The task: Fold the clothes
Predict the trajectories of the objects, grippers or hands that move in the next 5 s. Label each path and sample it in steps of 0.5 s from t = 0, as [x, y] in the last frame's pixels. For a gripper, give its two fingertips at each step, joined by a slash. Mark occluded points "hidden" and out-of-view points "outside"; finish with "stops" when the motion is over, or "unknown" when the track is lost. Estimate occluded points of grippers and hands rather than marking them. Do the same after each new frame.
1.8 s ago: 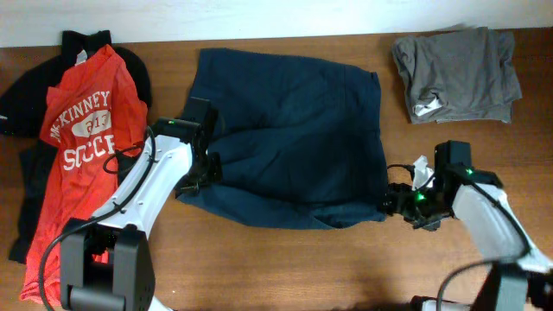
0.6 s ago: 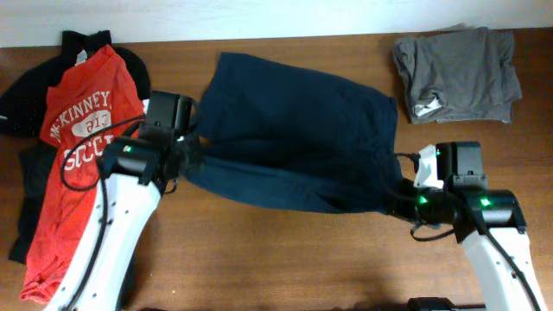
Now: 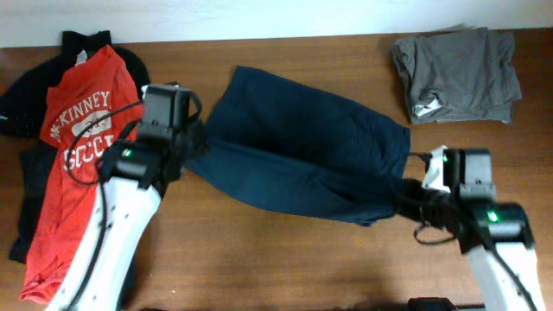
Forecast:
navy blue shorts: [298, 149] [298, 147] [296, 147] [296, 148] [293, 142] [291, 142] [294, 143] [299, 143] [306, 141] stops
robot's left gripper: [182, 133]/[182, 133] [194, 103]/[194, 103] [184, 120]/[184, 120] [182, 118]/[182, 118] [179, 96]/[179, 96] [150, 101]/[150, 101] [166, 102]/[166, 102] [200, 72]/[200, 72] [215, 68]/[220, 67] [194, 73]/[232, 69] [180, 84]/[218, 83]
robot's right gripper: [396, 196]/[398, 197] [389, 180]/[392, 181] [379, 201]/[395, 207] [351, 204]/[366, 210] [373, 188]/[373, 188] [390, 194]/[390, 194] [394, 187]/[395, 187] [391, 151]/[392, 151] [399, 135]/[399, 135] [392, 123]/[420, 136] [350, 127]/[373, 131]

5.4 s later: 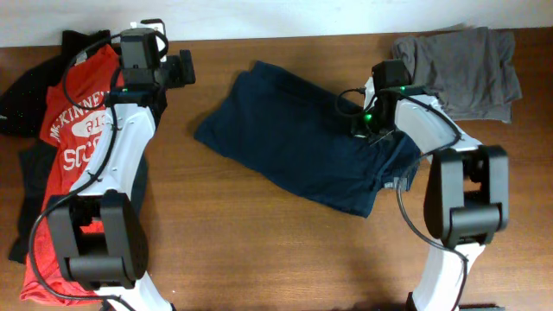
navy blue shorts: [308, 140] [286, 151] [270, 161] [270, 161] [273, 148] [279, 137] stops
robot's left gripper: [140, 61]/[183, 57] [141, 65]/[183, 61] [142, 75]/[185, 75] [127, 76]/[170, 74] [127, 75]/[170, 73] [134, 85]/[176, 83] [155, 106]/[193, 106] [178, 113]/[211, 112] [204, 113]/[204, 113] stops
robot's right gripper: [354, 134]/[354, 134] [327, 138]/[328, 138] [311, 140]/[321, 136] [343, 167]/[353, 167] [339, 147]/[347, 147] [343, 105]/[354, 104] [334, 101]/[373, 98] [345, 102]/[385, 102] [368, 98]/[404, 102] [361, 136]/[387, 143] [366, 151]/[366, 151]

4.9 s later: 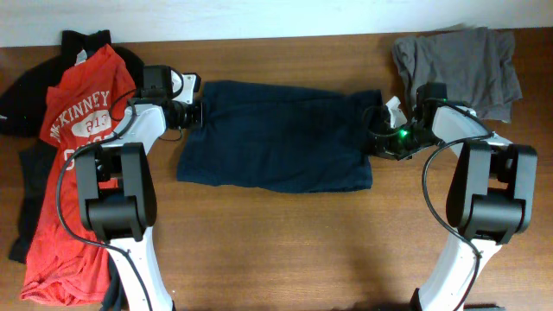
navy blue shorts: [281, 137] [284, 135] [270, 132] [257, 127] [251, 139] [234, 133] [228, 133] [228, 133] [219, 152] [215, 159] [216, 159]
robot's left gripper: [205, 113]/[205, 113] [214, 114]/[214, 114] [217, 113]/[217, 113] [217, 112]/[217, 112] [217, 111]/[217, 111] [192, 105]/[194, 105] [175, 88]/[186, 85] [132, 80]/[146, 74] [129, 81]/[143, 75] [130, 86]/[145, 81] [196, 123]/[208, 129]
robot's right gripper: [363, 151]/[365, 151] [373, 124]/[373, 124] [273, 110]/[273, 110] [244, 109]/[244, 109] [224, 126]/[242, 120] [265, 100]/[287, 95] [242, 100]/[264, 94] [246, 109]/[248, 109] [216, 161]/[219, 160] [221, 144]/[246, 136] [289, 101]/[318, 100]

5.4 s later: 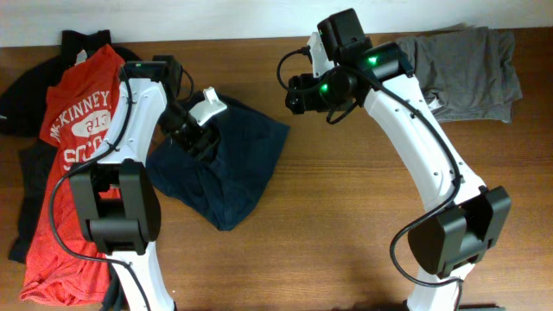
navy blue shorts: [216, 159] [217, 159] [216, 159] [213, 158] [211, 158] [208, 158] [204, 160] [201, 164] [198, 165] [197, 165] [206, 158]
robot's left gripper: [205, 145]/[221, 159] [209, 153]/[223, 158] [205, 164]/[205, 164] [190, 159]/[190, 159] [189, 156]/[189, 156] [187, 153]/[187, 153] [154, 164]/[154, 164] [125, 200]/[145, 193] [109, 173]/[150, 155] [104, 146]/[145, 125] [102, 140]/[142, 118]
robot's right gripper: [288, 103]/[316, 101] [287, 104]/[316, 102] [288, 106]/[317, 103] [281, 109]/[308, 108] [265, 135]/[289, 135] [257, 147]/[258, 147] [259, 148]/[259, 148] [254, 148]/[260, 148] [257, 145]/[280, 147] [224, 172]/[245, 171] [235, 169]/[235, 169]

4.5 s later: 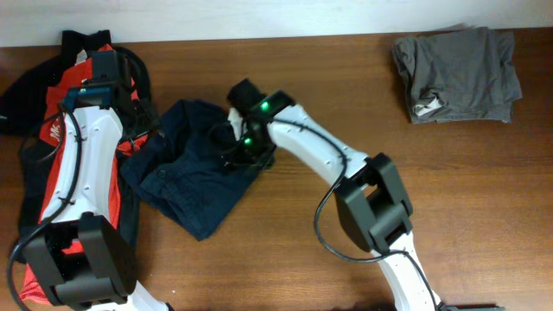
navy blue shorts: [197, 165] [206, 158] [242, 151] [263, 148] stops
robot's left gripper: [104, 146]/[145, 125] [102, 140]/[142, 118] [125, 121]/[166, 106] [186, 115]/[217, 120] [207, 128]/[211, 129] [209, 106]/[214, 107] [188, 99]/[212, 104] [214, 103]/[229, 112] [209, 111]/[223, 117] [208, 103]/[222, 109] [210, 106]/[222, 111]
robot's right gripper: [224, 172]/[245, 171] [235, 169]/[235, 169] [296, 136]/[296, 136] [309, 105]/[328, 103] [283, 112]/[303, 107] [264, 124]/[283, 117] [266, 125]/[286, 118] [267, 126]/[286, 119] [267, 126]/[287, 120] [247, 149]/[265, 144] [243, 167]/[259, 164]

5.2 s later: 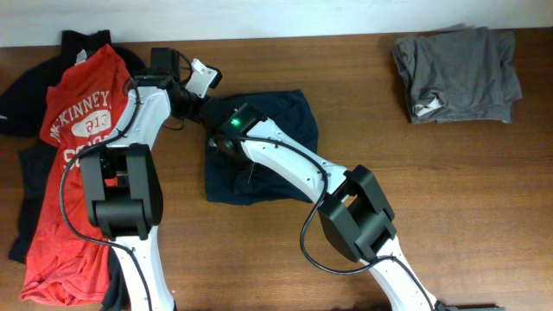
navy blue shorts: [263, 148] [263, 148] [263, 148] [262, 148] [257, 151] [253, 155] [253, 155] [253, 155] [253, 155] [258, 151] [262, 146]
robot's left gripper: [210, 106]/[222, 111] [210, 106]/[222, 110] [210, 105]/[222, 110] [211, 106]/[221, 110] [210, 103]/[221, 107] [197, 96]/[228, 105] [172, 81]/[205, 84] [174, 102]/[205, 106] [159, 91]/[172, 90] [160, 90]/[172, 89] [163, 89]/[176, 88]
robot's right gripper: [243, 166]/[259, 164] [239, 161]/[255, 160] [235, 157]/[251, 155] [247, 165]/[247, 164] [244, 177]/[244, 177] [238, 145]/[258, 142] [296, 123]/[329, 125] [301, 145]/[311, 146] [278, 185]/[279, 185] [302, 193]/[303, 193] [323, 150]/[324, 150]

